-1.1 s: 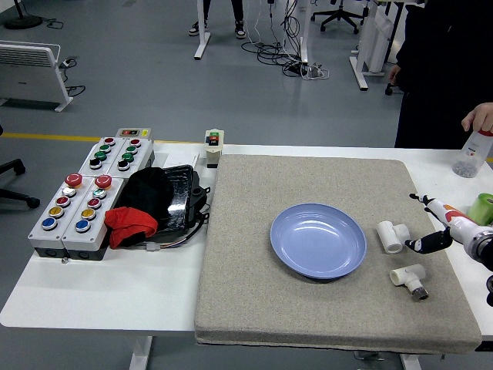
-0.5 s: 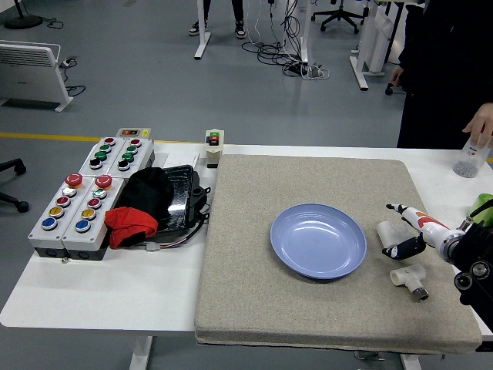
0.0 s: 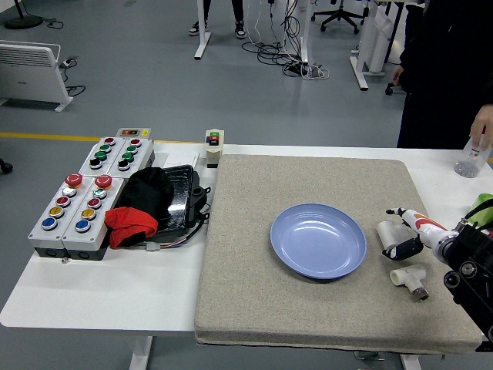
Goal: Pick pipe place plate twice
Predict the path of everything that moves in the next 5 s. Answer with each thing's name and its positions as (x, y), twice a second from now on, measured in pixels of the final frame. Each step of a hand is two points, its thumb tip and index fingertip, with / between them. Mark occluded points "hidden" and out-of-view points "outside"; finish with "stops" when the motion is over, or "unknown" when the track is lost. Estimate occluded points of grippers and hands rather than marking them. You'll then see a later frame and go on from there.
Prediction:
white plastic pipe tee fitting: (392, 236) (394, 226) (336, 204) (336, 233) (331, 235) (331, 235) (331, 235) (331, 235) (331, 235) hidden (333, 235)
white pipe fitting with metal end: (409, 280) (409, 280) (409, 280) (409, 280) (409, 280) (409, 280) (407, 278) (395, 262) (346, 233) (302, 238) (297, 247)
clear plastic bottle with red cap: (473, 153) (473, 153) (475, 153) (477, 119) (468, 75) hidden hidden hidden (479, 148) stops
five-fingered robot hand: (383, 252)/(387, 211) (381, 239)/(388, 210) (324, 221)/(327, 186) (330, 248)/(330, 211) (348, 241)/(351, 192) (404, 267)/(405, 219) (408, 289)/(405, 249) (397, 276)/(389, 245) (351, 248)/(338, 215) (309, 251)/(292, 221) (303, 243)/(292, 200)
human hand on the left: (401, 82)/(396, 86) (400, 85)/(395, 89) (399, 86)/(394, 91) (396, 82)/(391, 89) (417, 78)/(414, 87) (491, 100)/(490, 107) outside (490, 139)/(481, 148) (490, 133)/(482, 141) outside outside
human hand on the right: (471, 135)/(475, 147) (465, 135)/(474, 142) (473, 123)/(476, 139) outside (484, 66)/(475, 81) outside outside outside outside (477, 118)/(485, 126) (475, 121)/(483, 126)

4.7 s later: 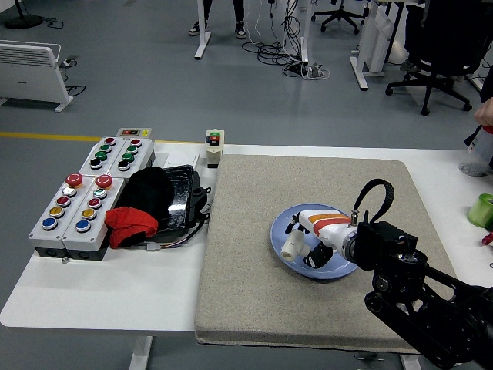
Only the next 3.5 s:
five-fingered robot hand: (303, 260)/(286, 231) (303, 231)/(297, 180) (424, 120)/(448, 73) outside outside outside outside outside
human hand on the left: outside outside outside outside (481, 123)/(475, 128) (477, 126)/(471, 140) (449, 120)/(439, 134) (397, 169)/(377, 179)
human hand on the right: (477, 118)/(485, 126) (474, 123)/(481, 126) outside (481, 110)/(478, 118) (480, 113)/(479, 127) (474, 111)/(470, 128) (480, 115)/(479, 128) (487, 123)/(490, 131)

